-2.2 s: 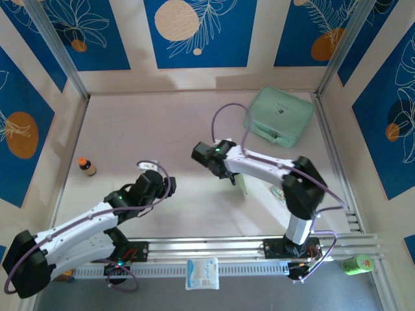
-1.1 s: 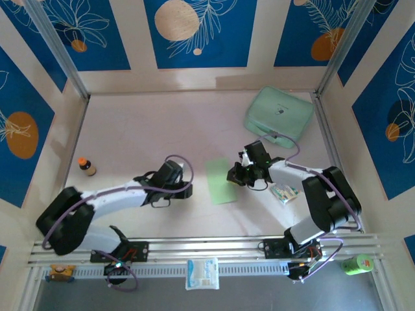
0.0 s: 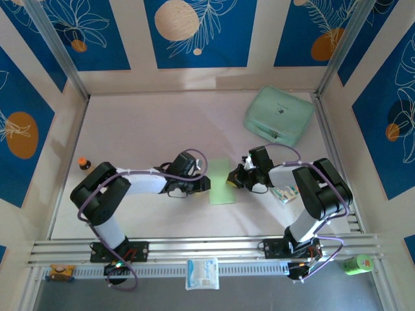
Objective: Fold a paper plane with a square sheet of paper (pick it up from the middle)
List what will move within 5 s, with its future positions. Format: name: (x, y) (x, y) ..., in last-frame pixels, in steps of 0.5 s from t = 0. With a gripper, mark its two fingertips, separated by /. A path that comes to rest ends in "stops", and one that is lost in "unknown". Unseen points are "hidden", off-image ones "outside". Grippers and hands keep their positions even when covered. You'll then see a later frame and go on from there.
robot's right gripper: (227, 181)/(227, 181) (227, 181)/(227, 182) (227, 182)/(227, 182) (228, 183)/(228, 183) (227, 184)/(229, 185) (218, 182)/(225, 183) (204, 205)/(211, 195) (207, 205)/(214, 193) (208, 198)/(214, 190) (210, 199)/(214, 193) (210, 195)/(212, 193)

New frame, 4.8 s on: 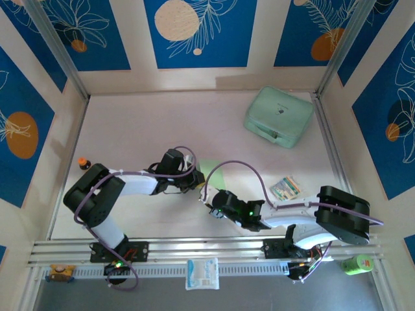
robot's left gripper: (205, 181)/(206, 181) (205, 182)/(206, 181) (187, 178)/(197, 172) (187, 173)/(195, 170) (202, 173)/(205, 172) (205, 180)/(208, 179) stops
robot's right gripper: (210, 197)/(213, 193) (211, 194)/(212, 194) (211, 194)/(212, 194) (205, 196)/(205, 196) (206, 201)/(206, 201) (206, 201)/(207, 201) (213, 196)/(213, 196) (218, 194)/(218, 194) stops

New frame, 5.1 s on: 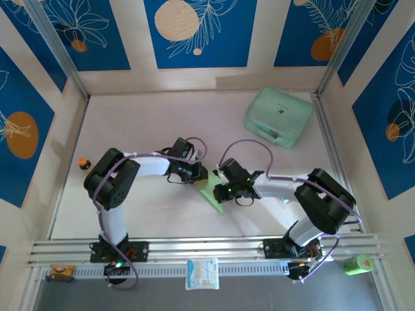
robot's left gripper: (205, 180)/(207, 179) (205, 180)/(208, 179) (203, 172)/(207, 171) (199, 185)/(199, 184) (208, 188)/(208, 188) (207, 192)/(207, 192) stops
robot's right gripper: (217, 194)/(217, 194) (217, 194)/(217, 194) (216, 193)/(216, 193) (216, 192)/(216, 192) (216, 192)/(216, 192) (216, 191)/(216, 191) (215, 191)/(218, 191) (212, 189)/(213, 189) (207, 202)/(207, 202) (211, 204)/(212, 204) (213, 206)/(214, 206)

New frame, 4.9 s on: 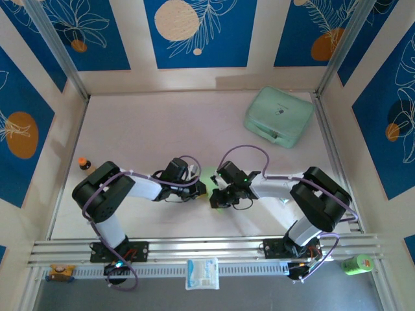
robot's left gripper: (207, 193)/(207, 193) (207, 193)/(207, 193) (207, 193)/(207, 193) (207, 193)/(207, 193) (207, 193)/(208, 193) (210, 192)/(210, 192) (209, 196)/(210, 196) (209, 196)/(209, 196) (205, 192)/(206, 191) (199, 188)/(199, 187) (192, 185)/(192, 184)
robot's right gripper: (213, 205)/(213, 205) (217, 209)/(218, 209) (223, 211)/(224, 211) (211, 200)/(212, 200) (216, 203)/(217, 203) (216, 203)/(217, 203) (215, 201)/(216, 201) (213, 204)/(213, 204) stops

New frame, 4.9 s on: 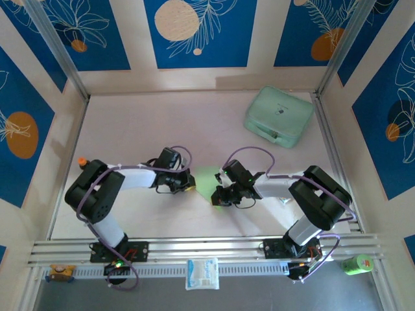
robot's left gripper: (194, 186)/(195, 185) (196, 181)/(197, 180) (202, 190)/(202, 190) (202, 190)/(202, 189) (202, 190)/(202, 190) (202, 189)/(203, 189) (197, 192)/(197, 192) (183, 183)/(189, 180) (177, 186)/(184, 182) (176, 185)/(182, 182) (179, 190)/(187, 184)
robot's right gripper: (213, 203)/(213, 203) (213, 204)/(213, 204) (214, 204)/(214, 204) (206, 197)/(206, 197) (218, 207)/(218, 207) (226, 209)/(226, 209) (225, 194)/(232, 195) (217, 187)/(224, 188) (212, 186)/(217, 187) stops

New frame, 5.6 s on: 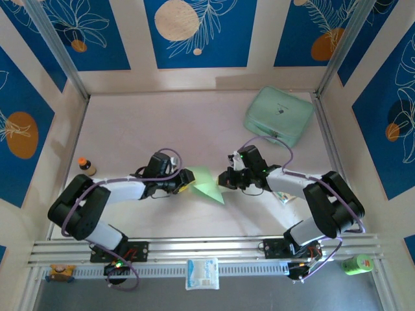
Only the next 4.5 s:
robot's left gripper: (187, 185)/(194, 179) (194, 180)/(195, 179) (195, 179)/(197, 178) stops
robot's right gripper: (218, 182)/(218, 182) (218, 183)/(220, 183) (219, 182)/(226, 182) (209, 198)/(215, 192) (210, 198)/(214, 192) (212, 194)/(215, 190) stops

